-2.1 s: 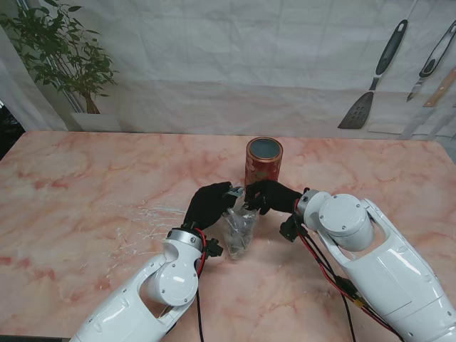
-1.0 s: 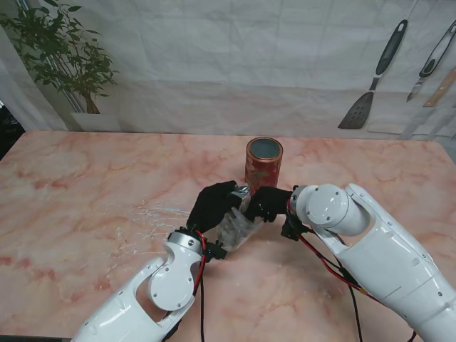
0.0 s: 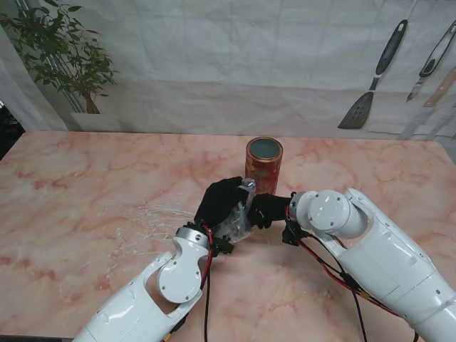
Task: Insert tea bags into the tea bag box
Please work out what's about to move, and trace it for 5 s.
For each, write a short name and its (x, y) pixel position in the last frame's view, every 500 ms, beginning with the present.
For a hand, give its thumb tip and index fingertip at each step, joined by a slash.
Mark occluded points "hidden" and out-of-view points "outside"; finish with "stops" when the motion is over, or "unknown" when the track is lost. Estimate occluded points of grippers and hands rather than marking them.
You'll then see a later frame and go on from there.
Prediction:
clear plastic bag of tea bags: (234, 216) (235, 217) (235, 218) (241, 220) (242, 217) (244, 216) (238, 218) stops
pyramid tea bag: hidden hidden hidden (248, 210) (253, 194) (265, 174) (270, 157) (269, 146) (267, 142) (266, 147) hidden
left hand: (252, 185)/(244, 183) (255, 188)/(247, 185) (248, 185)/(241, 183) (241, 185)/(234, 183) (239, 185)/(232, 183) (237, 185)/(230, 183) (237, 186)/(229, 184) stops
right hand: (247, 217)/(244, 221) (247, 217)/(244, 220) (249, 216)/(245, 214) (251, 209)/(250, 203) (255, 191)/(256, 184) (267, 171)/(270, 163) (272, 157)/(275, 150) (271, 145)/(275, 139) (266, 138)/(271, 133) (266, 141)/(270, 137) (268, 138)/(274, 139)

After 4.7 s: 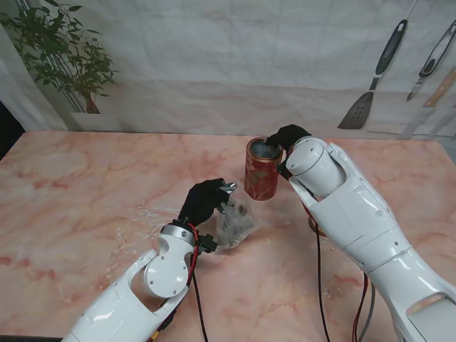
clear plastic bag of tea bags: (236, 219) (235, 219) (231, 216) (229, 212) (226, 208) (225, 210) (227, 216) (229, 218) (230, 218) (230, 217) (234, 217)
left hand: (234, 186)/(227, 184) (234, 186)/(226, 184) (232, 184)/(224, 182) (228, 180)/(220, 178) (226, 176)/(218, 175) (232, 178)/(223, 177) (240, 185)/(232, 182) (245, 188)/(237, 185) stops
right hand: (266, 143)/(271, 140) (270, 133)/(276, 139) (275, 142)/(280, 148) (264, 163)/(264, 172) (246, 189)/(241, 201) (240, 200)/(235, 211) (240, 204)/(237, 210) (240, 205)/(237, 209) (240, 204)/(236, 208) (242, 207)/(239, 212) (242, 204)/(240, 208)

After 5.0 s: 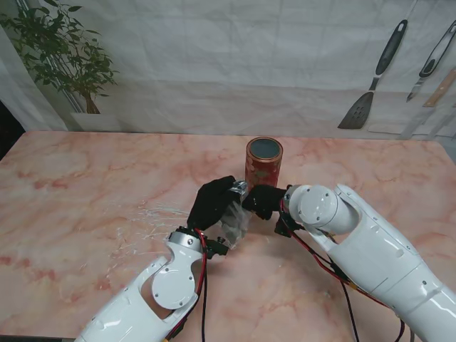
left hand: (244, 185)/(237, 182) (247, 185)/(240, 182) (249, 183)/(241, 181) (247, 183)/(240, 180) (242, 181)/(235, 179) (236, 178)/(229, 176) (236, 178)/(229, 176) (240, 179)/(232, 177) stops
right hand: (242, 204)/(240, 208) (244, 201)/(240, 206) (245, 202)/(241, 207) (244, 203)/(241, 208) (242, 202)/(240, 203) (244, 201)/(243, 197) (246, 202)/(245, 200) (246, 204)/(245, 207) (246, 205)/(245, 210) (246, 204)/(245, 210) (244, 202)/(244, 206)

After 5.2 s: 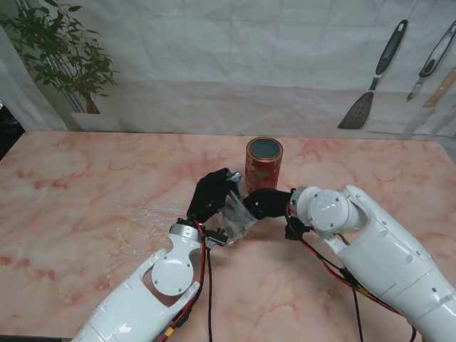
clear plastic bag of tea bags: (237, 212) (243, 207) (245, 205) (246, 205) (245, 205) (250, 201) (251, 196) (249, 199) (242, 211) (239, 211) (243, 210)
pyramid tea bag with string: hidden (249, 199) (250, 196) (252, 189) (260, 180) (270, 160) (272, 146) (270, 137) (266, 132) (269, 127) (269, 123)
right hand: (244, 202)/(243, 205) (250, 199)/(250, 195) (254, 192)/(253, 186) (255, 183)/(255, 177) (261, 172)/(261, 166) (269, 153)/(270, 148) (269, 138)/(271, 133) (265, 128)/(268, 124) (262, 123)/(265, 119) (266, 117)/(269, 113) (267, 113)/(270, 109)

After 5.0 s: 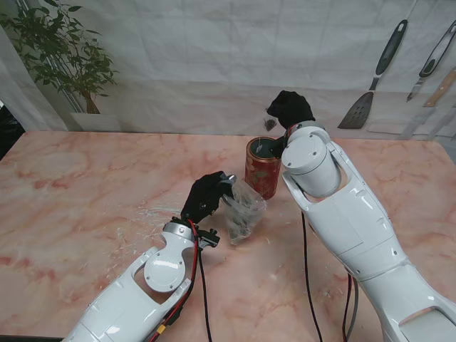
clear plastic bag of tea bags: (243, 210) (241, 212) (240, 212) (240, 211) (240, 211) (235, 209) (231, 208) (219, 205) (194, 199) (167, 194) (150, 192)
left hand: (234, 177)/(227, 176) (234, 178)/(226, 176) (234, 178)/(226, 176) (233, 177)/(225, 176) (232, 177)/(224, 175) (228, 176)/(220, 174) (224, 174)/(216, 173) (213, 171)/(204, 170) (186, 164)/(177, 164) (160, 158)/(151, 158) (141, 159)/(133, 160)
right hand: (267, 113)/(270, 109) (268, 118)/(271, 115) (270, 128)/(275, 133) (274, 134)/(280, 131) (279, 143)/(285, 133) (289, 169)/(294, 157) (299, 195)/(302, 181) (305, 211)/(306, 197) (303, 212)/(303, 199) (301, 212)/(301, 201) (299, 213)/(298, 202)

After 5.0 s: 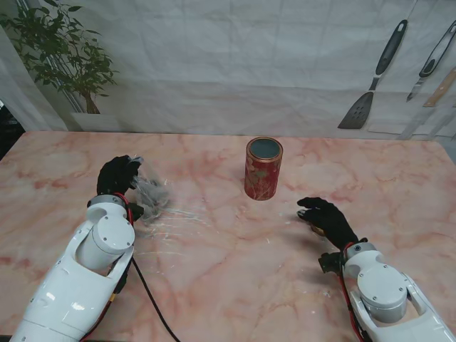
clear plastic bag of tea bags: (150, 192) (140, 188) stops
left hand: (141, 159)/(133, 160) (131, 157)/(123, 157) (145, 159)/(135, 154) (158, 161)/(146, 151) (171, 163)/(157, 148) (200, 190)/(190, 169) (204, 196)/(195, 175) stops
right hand: (299, 213)/(298, 202) (297, 214)/(296, 204) (296, 215)/(294, 206) (296, 216)/(293, 207) (295, 217)/(292, 208) (296, 219)/(293, 210) (302, 221)/(301, 210) (311, 221)/(316, 206) (316, 222)/(320, 198) (307, 230)/(308, 198) (306, 235)/(307, 201)

